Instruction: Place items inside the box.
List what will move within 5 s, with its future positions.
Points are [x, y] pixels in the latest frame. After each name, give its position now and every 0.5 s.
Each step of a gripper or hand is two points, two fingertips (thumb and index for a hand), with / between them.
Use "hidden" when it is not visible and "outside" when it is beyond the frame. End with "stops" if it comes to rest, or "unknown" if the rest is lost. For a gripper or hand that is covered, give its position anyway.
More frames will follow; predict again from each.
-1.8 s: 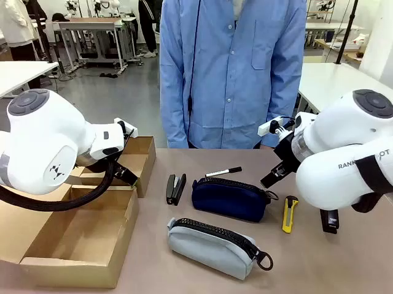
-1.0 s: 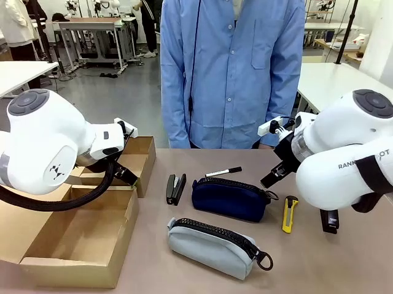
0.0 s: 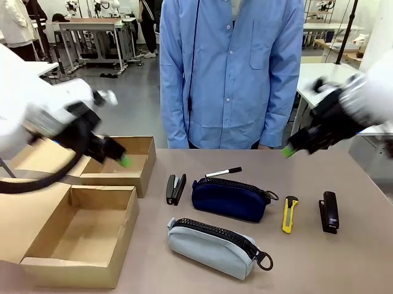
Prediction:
yellow utility knife: [289, 214] [289, 214] [289, 214] [289, 214] [289, 214] [292, 213] [240, 157] [172, 139] [118, 163] stops
hand on the left: outside outside outside outside outside outside outside [175, 137]/[168, 143] [149, 149]/[141, 154] [192, 128]/[192, 135] outside
hand on the right: [257, 153]/[262, 160] [257, 153]/[262, 161] [257, 154]/[262, 162] [266, 163]/[272, 173] [277, 175]/[285, 187] [286, 205]/[294, 217] [241, 150]/[243, 159] [230, 130]/[231, 137] [251, 151]/[256, 158] [248, 153]/[253, 160] outside
robot's left gripper: [123, 165]/[101, 161] outside outside outside stops
robot's right gripper: [310, 151]/[287, 152] outside outside outside [381, 147]/[373, 135] outside outside outside outside outside [326, 166]/[342, 187]

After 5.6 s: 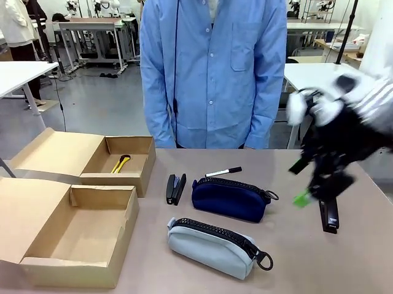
navy blue pencil case: [230, 199] [231, 190] [231, 181] [219, 173] [186, 167] [154, 160] [135, 157] [135, 159] stops
hand on the left: outside outside outside [213, 159]/[221, 168] [183, 153]/[184, 161] [154, 147]/[147, 153] [138, 142]/[125, 147] [144, 138]/[129, 145] [149, 134]/[133, 142] outside outside
robot's right gripper: [295, 172]/[300, 200] [275, 186]/[269, 214] [350, 168]/[350, 184] outside outside outside [346, 188]/[360, 208] [369, 186]/[367, 203] outside/[359, 188] outside/[355, 184] [377, 179]/[339, 176]

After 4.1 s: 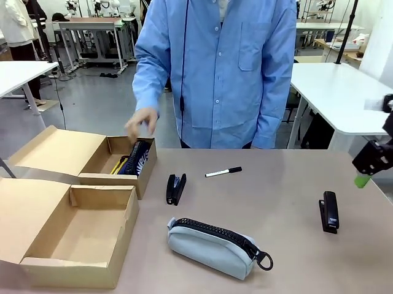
large black stapler: [329, 212] [329, 212] [329, 212] [329, 212] [329, 212] [329, 212] [329, 212] [332, 207] [343, 199] [362, 206] [339, 207]
white marker with black cap: [223, 172] [223, 172] [223, 172] [223, 172] [223, 172] [223, 172] [223, 172] [223, 172] [223, 172] [221, 163] [212, 134]
hand on the left: [150, 134]/[133, 142] outside outside outside outside outside outside [200, 152]/[197, 159] [226, 157]/[226, 164] [224, 162]/[228, 168] [208, 137]/[213, 142]
robot's right gripper: outside/[358, 185] outside/[354, 183] [372, 184]/[335, 180] [353, 211]/[320, 205] [345, 218]/[313, 210] [334, 217]/[318, 212] [327, 215]/[323, 214] [331, 215]/[319, 212] [341, 198]/[329, 196] [355, 205]/[350, 212] [335, 205]/[329, 212]

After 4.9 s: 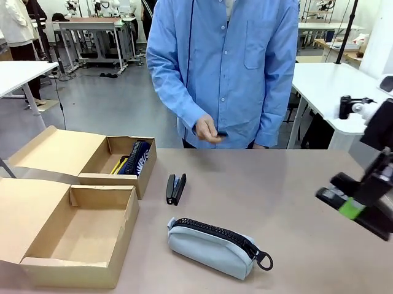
large black stapler: [357, 205] [268, 214] [180, 223] [101, 227] [71, 215] [81, 219] [91, 227] [99, 241] stops
white marker with black cap: [212, 134] hidden hidden hidden hidden hidden hidden hidden hidden [111, 164] [111, 164]
hand on the left: [216, 135]/[221, 140] [178, 145]/[179, 151] [141, 155]/[136, 162] [111, 162]/[102, 171] outside outside outside outside outside outside outside
robot's right gripper: [349, 206]/[344, 213] [219, 217]/[205, 222] [172, 235]/[157, 245] [91, 224]/[70, 224] [77, 214]/[61, 207] [92, 216]/[77, 211] [100, 221]/[81, 214] [102, 221]/[74, 211] [102, 223]/[65, 208] [129, 194]/[88, 171] [194, 181]/[160, 153]

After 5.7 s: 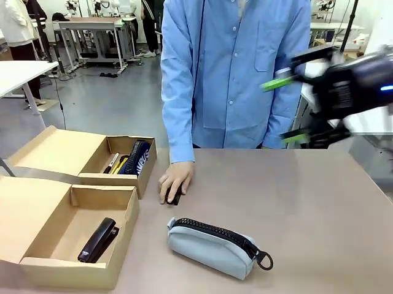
small black stapler: [176, 189] [153, 140] [115, 151] [112, 166] stops
hand on the left: [184, 194]/[170, 202] [163, 140]/[148, 157] [120, 150]/[108, 158] [117, 166]/[96, 168] [146, 148]/[132, 153] [188, 132]/[187, 138] outside outside outside [134, 135]/[136, 142] [105, 123]/[104, 134]
hand on the right: outside outside outside outside outside [246, 152]/[251, 159] [245, 151]/[250, 159] [246, 153]/[251, 160] outside [169, 118]/[164, 128] [137, 148]/[132, 158]
robot's right gripper: [276, 140]/[261, 93] outside outside outside outside [373, 189]/[377, 147] [309, 257]/[301, 247] [274, 265]/[258, 278] [236, 212]/[212, 229] [236, 212]/[211, 231] [226, 217]/[203, 241]

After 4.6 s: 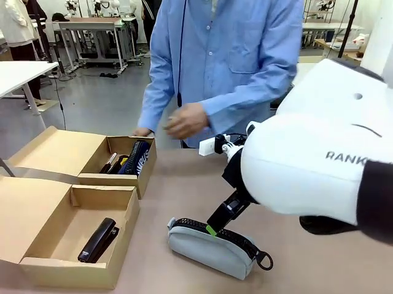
light gray pencil case: [213, 247] [213, 247] [213, 247] [213, 247] [212, 247] [211, 247] [212, 236] [230, 226] [220, 221] [107, 224] [76, 226]
cardboard box with hinged lid: [92, 160] [92, 159] [107, 160] [118, 162] [117, 165] [117, 165] [117, 165] [117, 165] [117, 165] hidden [117, 165]
hand on the left: [134, 135]/[136, 142] [97, 120]/[96, 131] [122, 117]/[110, 127] [149, 124]/[133, 128] [153, 134]/[144, 135] [153, 136]/[145, 138] [154, 137]/[146, 139] [156, 136]/[148, 140] [177, 142]/[171, 145] outside outside
hand on the right: [169, 118]/[164, 128] [129, 155]/[124, 165] [122, 157]/[124, 172] [126, 155]/[132, 171] [132, 160]/[135, 170] [134, 165]/[136, 172] [137, 168]/[139, 173] [142, 168]/[145, 175] [195, 149]/[199, 155] outside outside
robot's right gripper: [234, 211]/[210, 231] [225, 220]/[202, 244] [223, 227]/[206, 252] [221, 237]/[205, 261] [210, 245]/[207, 250] [207, 246]/[206, 248] [207, 242]/[205, 244] [224, 221]/[222, 223] [223, 224]/[221, 225] [96, 222]/[92, 222] [75, 217]/[72, 217]

